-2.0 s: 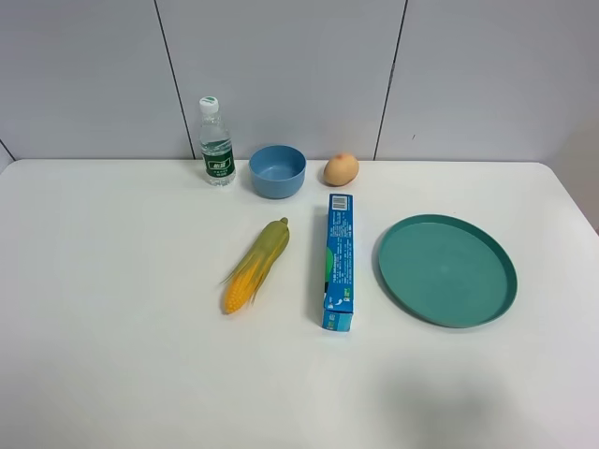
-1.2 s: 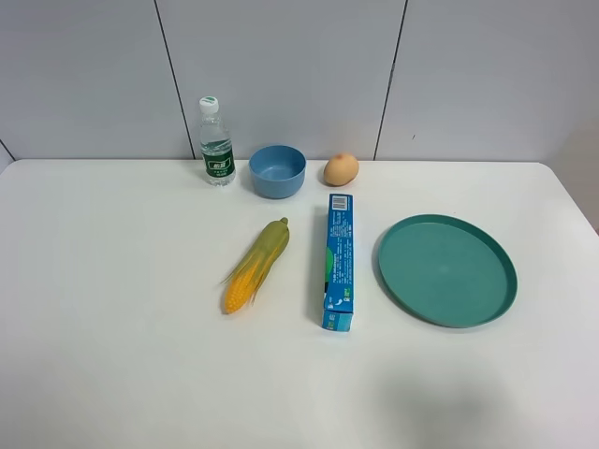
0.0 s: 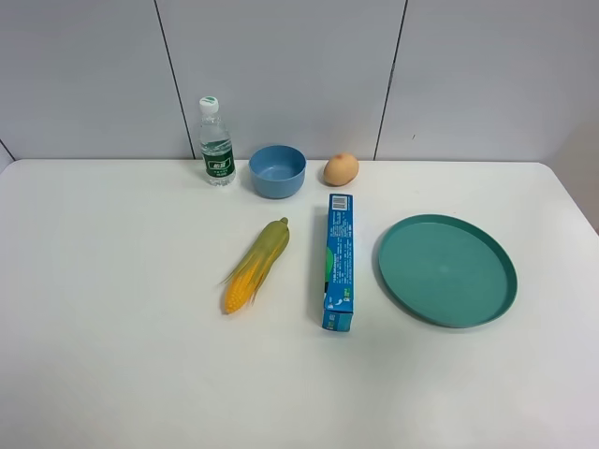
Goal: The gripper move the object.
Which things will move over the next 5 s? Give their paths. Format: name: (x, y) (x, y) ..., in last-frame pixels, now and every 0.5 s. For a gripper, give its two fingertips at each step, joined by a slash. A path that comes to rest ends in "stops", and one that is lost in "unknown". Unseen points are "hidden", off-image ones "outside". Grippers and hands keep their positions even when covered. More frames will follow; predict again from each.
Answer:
blue-green toothpaste box: (339, 262) (339, 262) (339, 262) (339, 262) (339, 262) (339, 262) (339, 262) (339, 262) (336, 262) (335, 258) (336, 238)
black robot gripper: outside (575, 176)/(597, 196) (527, 167)/(596, 186) (487, 171)/(560, 184) (420, 191)/(490, 196) (352, 216)/(418, 218) (313, 239)/(375, 243) (308, 253)/(366, 260) (312, 263)/(354, 270) (321, 262)/(351, 266) (325, 247)/(356, 246)

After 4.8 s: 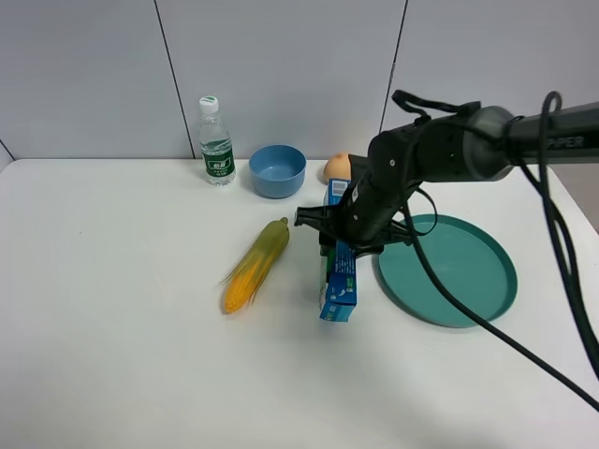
blue-green toothpaste box: (339, 250) (333, 221) (316, 211) (273, 239) (235, 291) (237, 341) (243, 350) (243, 349) (239, 353) stops
black robot gripper: (325, 254)/(356, 257) (326, 237)/(356, 230) (321, 234)/(347, 219) (293, 263)/(310, 242) (260, 312)/(270, 290) (258, 357)/(263, 335) (263, 361)/(266, 339) (262, 362)/(265, 338) (252, 352)/(260, 320) (228, 251)/(264, 253) (205, 150)/(268, 187)

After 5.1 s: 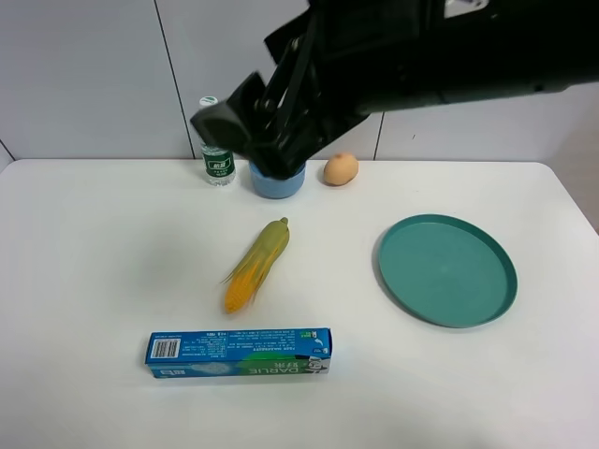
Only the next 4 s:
black robot gripper: (199, 126)/(269, 171) (409, 70)/(453, 103) (568, 28)/(592, 51) outside outside outside outside outside outside

